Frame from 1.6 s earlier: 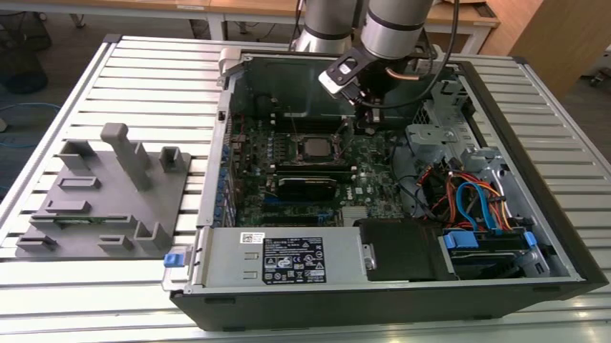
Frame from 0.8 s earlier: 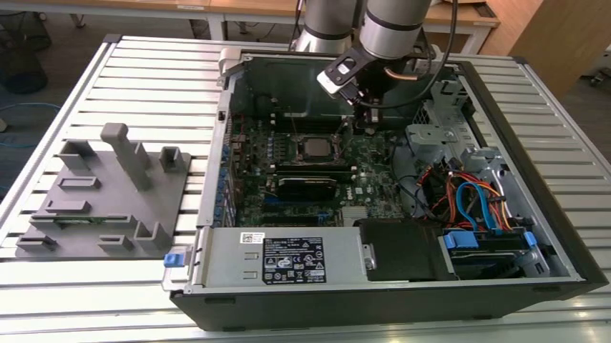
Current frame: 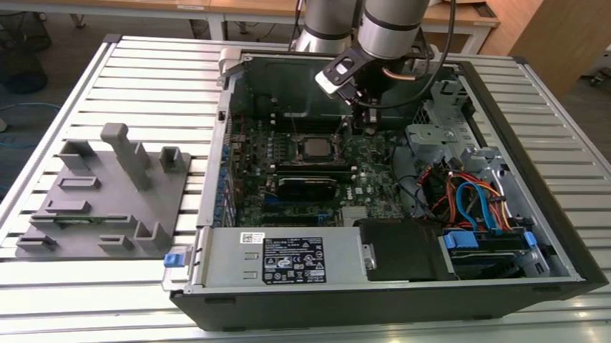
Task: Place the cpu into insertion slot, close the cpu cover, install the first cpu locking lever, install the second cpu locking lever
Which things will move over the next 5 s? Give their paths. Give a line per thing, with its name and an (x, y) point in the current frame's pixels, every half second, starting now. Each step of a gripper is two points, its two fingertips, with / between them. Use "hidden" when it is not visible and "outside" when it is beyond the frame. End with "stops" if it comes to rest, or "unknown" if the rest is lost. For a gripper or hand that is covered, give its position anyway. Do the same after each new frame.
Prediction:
metal cpu cover: (344, 140) (343, 140) (342, 139) (342, 139) (341, 139) (340, 138) (340, 138) (339, 138) (338, 138) (337, 137) (331, 140)

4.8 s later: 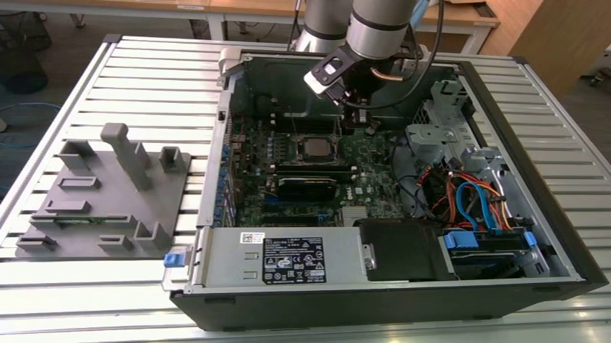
metal cpu cover: (336, 137) (322, 145) (317, 148) stops
gripper: (346, 140)/(346, 140) (346, 140)/(346, 140) (346, 140)/(346, 140) (343, 140)/(343, 140) (340, 141)/(340, 141) (339, 141)/(339, 141) (338, 143)/(338, 143) (334, 144)/(334, 144) (333, 144)/(333, 144) (330, 144)/(330, 144) (326, 145)/(326, 145)

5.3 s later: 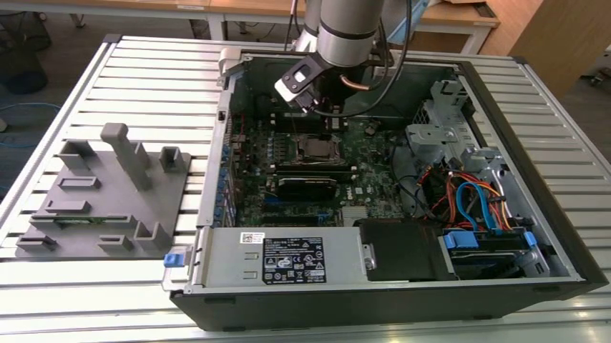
cpu locking lever: (329, 127) (328, 127) (327, 128) (327, 128) (326, 128) (324, 129) (322, 130) (321, 131) (319, 133) stops
gripper: (324, 146)/(324, 146) (323, 146)/(323, 146) (323, 146)/(323, 146) (322, 146)/(322, 146) (320, 146)/(320, 146) (316, 147)/(316, 147) (310, 148)/(310, 148) (308, 150)/(308, 149) (307, 152)/(307, 151) stops

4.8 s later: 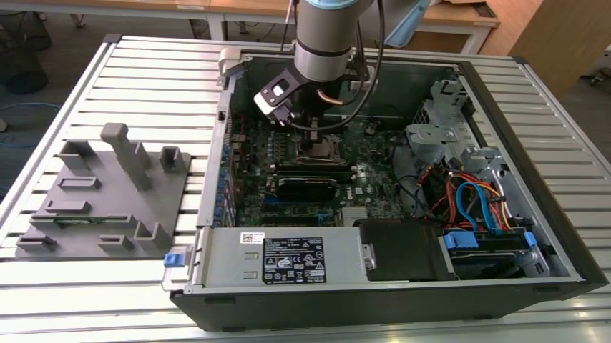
gripper: (307, 155)/(307, 155) (306, 155)/(306, 155) (306, 156)/(306, 156) (306, 156)/(306, 156) (306, 156)/(306, 156) (306, 154)/(306, 154) (307, 154)/(307, 153) (312, 154)/(312, 153) (316, 153)/(316, 153) stops

